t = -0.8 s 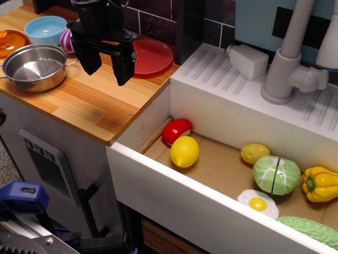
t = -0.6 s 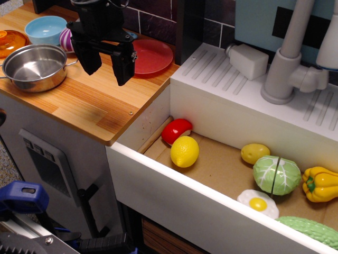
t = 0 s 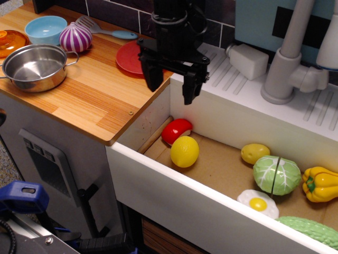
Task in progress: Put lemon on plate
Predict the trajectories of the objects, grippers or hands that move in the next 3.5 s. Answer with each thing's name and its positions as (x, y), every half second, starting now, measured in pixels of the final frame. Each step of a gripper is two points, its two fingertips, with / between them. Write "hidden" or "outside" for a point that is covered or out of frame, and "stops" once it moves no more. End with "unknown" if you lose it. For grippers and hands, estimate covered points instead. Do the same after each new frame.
yellow lemon: (185, 151) (185, 151) (185, 151) (185, 151) (185, 151) (179, 147) (178, 145) (185, 133)
black robot gripper: (153, 91)/(187, 104) (164, 113)/(197, 128) (177, 129)/(210, 144) (181, 136)/(213, 153) (168, 141)/(199, 159) (162, 150)/(191, 163) (162, 150)/(190, 162) (166, 136)/(197, 152)

